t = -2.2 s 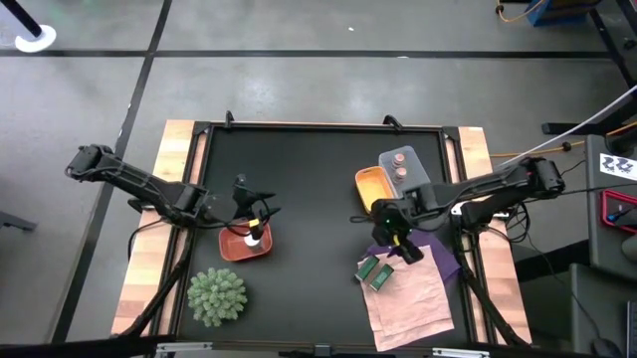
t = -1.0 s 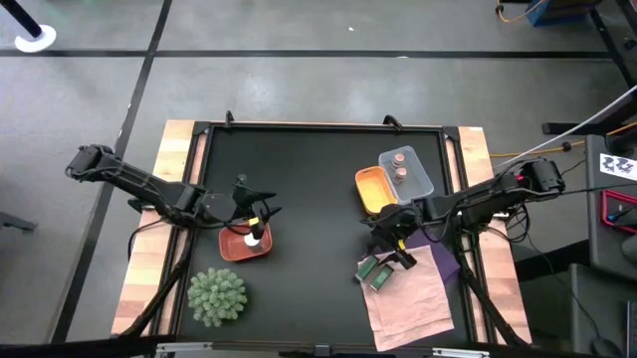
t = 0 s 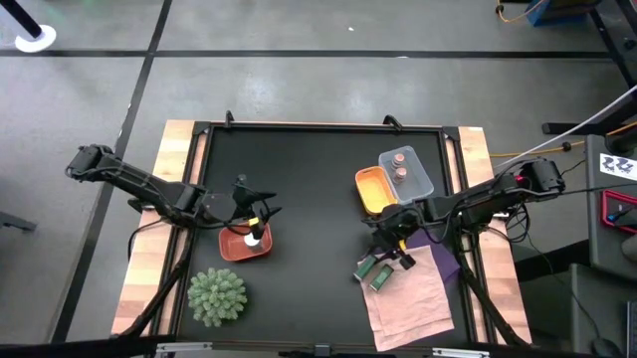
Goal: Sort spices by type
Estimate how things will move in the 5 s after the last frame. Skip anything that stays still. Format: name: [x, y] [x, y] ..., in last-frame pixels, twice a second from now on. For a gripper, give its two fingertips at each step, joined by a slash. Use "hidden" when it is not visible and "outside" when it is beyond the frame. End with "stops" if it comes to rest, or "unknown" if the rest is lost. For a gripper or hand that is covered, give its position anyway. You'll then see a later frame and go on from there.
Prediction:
green spice jar: [365, 267] [367, 259] [368, 222] [369, 197] [371, 189] [373, 182] stops
robot's right gripper: [373, 262]/[368, 255] [376, 255]/[371, 247] [377, 222]/[373, 212] [386, 184]/[385, 174] [386, 177]/[385, 168] [386, 177]/[384, 169] [383, 178]/[381, 166] [393, 178]/[390, 165] [396, 184]/[396, 170] [398, 228]/[396, 215] [398, 259]/[393, 246]

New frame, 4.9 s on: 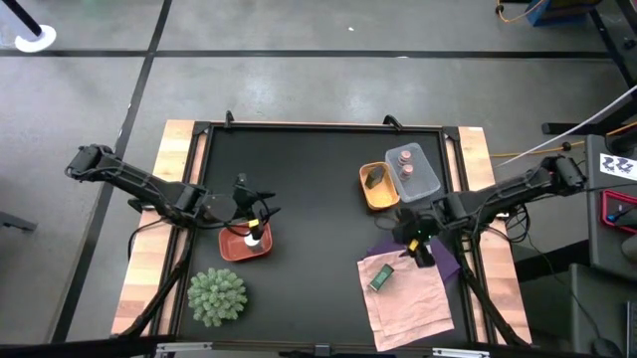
robot's right gripper: [399, 256]/[394, 243] [395, 268]/[388, 255] [394, 268]/[388, 255] [393, 267]/[387, 254] [392, 270]/[385, 256] [396, 274]/[387, 257] [393, 275]/[383, 258] [393, 278]/[382, 262] [391, 277]/[381, 262] stops

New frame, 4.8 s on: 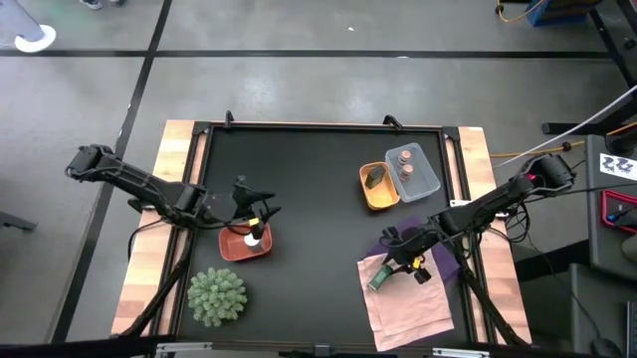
green spice jar: [374, 177] [374, 177] [374, 177] [374, 177] [374, 177] [374, 177] [374, 177] [373, 176] [371, 173] [364, 172] [362, 172]
green spice jar: [380, 277] [380, 277] [381, 276] [381, 275] [383, 266] [387, 237] [389, 201] [384, 189] [377, 188] [371, 186] hidden
orange tray: [379, 186] [379, 186] [379, 186] [379, 186] [379, 186] [379, 186] [379, 186] [377, 185] [373, 182] [364, 182] [363, 182]
robot's right gripper: [389, 274]/[383, 266] [389, 276]/[379, 260] [389, 278]/[379, 264] [387, 275]/[381, 267] [391, 268]/[386, 260] [397, 237]/[393, 228] [403, 196]/[401, 187] [402, 183]/[398, 175] [398, 183]/[393, 176] [391, 177]/[386, 169] [379, 182]/[374, 174]

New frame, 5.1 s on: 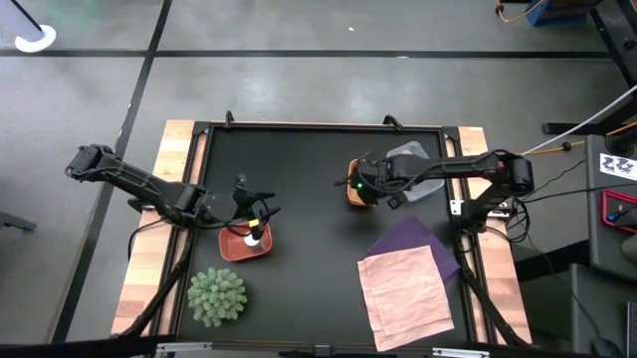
robot's left gripper: [276, 196]/[281, 209] [276, 196]/[281, 209] [276, 196]/[281, 209] [276, 196]/[280, 209] [287, 187]/[288, 201] [279, 183]/[276, 196] [262, 194]/[259, 207] [254, 193]/[251, 207] [252, 186]/[251, 199] stops
robot's right gripper: [378, 182]/[373, 175] [377, 183]/[372, 177] [374, 185]/[365, 173] [377, 175]/[372, 159] [394, 173]/[395, 154] [409, 177]/[413, 160] [416, 178]/[421, 163] [415, 179]/[421, 164] [402, 182]/[407, 167] stops

